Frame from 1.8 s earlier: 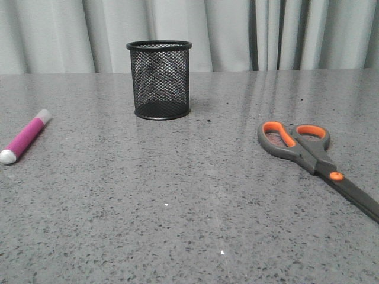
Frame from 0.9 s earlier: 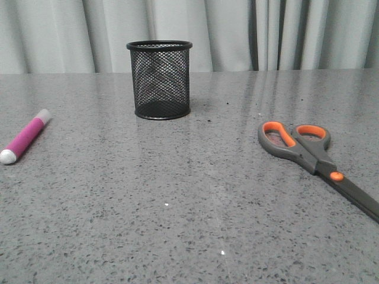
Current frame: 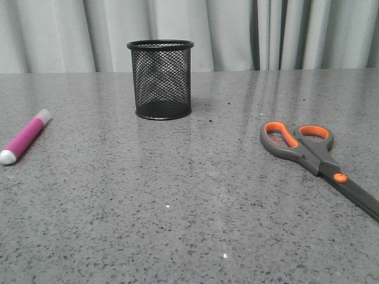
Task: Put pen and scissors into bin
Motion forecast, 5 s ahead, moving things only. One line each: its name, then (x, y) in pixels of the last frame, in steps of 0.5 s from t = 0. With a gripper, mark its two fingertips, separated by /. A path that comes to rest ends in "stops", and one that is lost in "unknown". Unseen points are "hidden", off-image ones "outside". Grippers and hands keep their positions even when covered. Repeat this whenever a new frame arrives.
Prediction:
pink pen: (25, 136) (25, 136) (25, 136) (23, 136) (44, 56) (86, 15) (133, 36) (160, 53) (160, 65) (160, 69) (160, 69)
left gripper: outside outside (11, 115)/(39, 109) (11, 128)/(34, 126) outside outside outside (165, 39)/(160, 34) outside outside outside
right gripper: outside outside outside outside outside outside outside outside (306, 112)/(367, 109) (292, 146)/(354, 138) (277, 172)/(335, 159)

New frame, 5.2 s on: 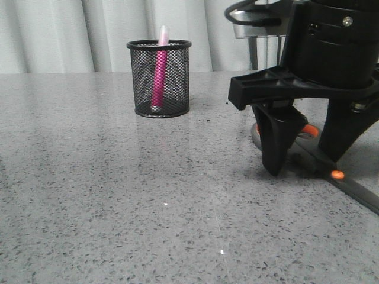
pink pen: (160, 69) (160, 69) (160, 69) (160, 69) (160, 65) (154, 65) (144, 71) (141, 71) (133, 71) stops
grey and orange scissors: (316, 161) (292, 150) hidden (155, 1) (168, 24) (168, 17) (157, 14) (148, 40) (141, 51) stops
black mesh bin: (160, 78) (160, 78) (160, 78) (160, 78) (161, 74) (156, 76) (151, 82) (147, 82) stops
right gripper: (274, 175)/(327, 160) (277, 157)/(298, 153) outside outside (156, 9)/(163, 7) (162, 9)/(168, 9) outside (135, 25)/(144, 27) (127, 27)/(141, 35) outside outside

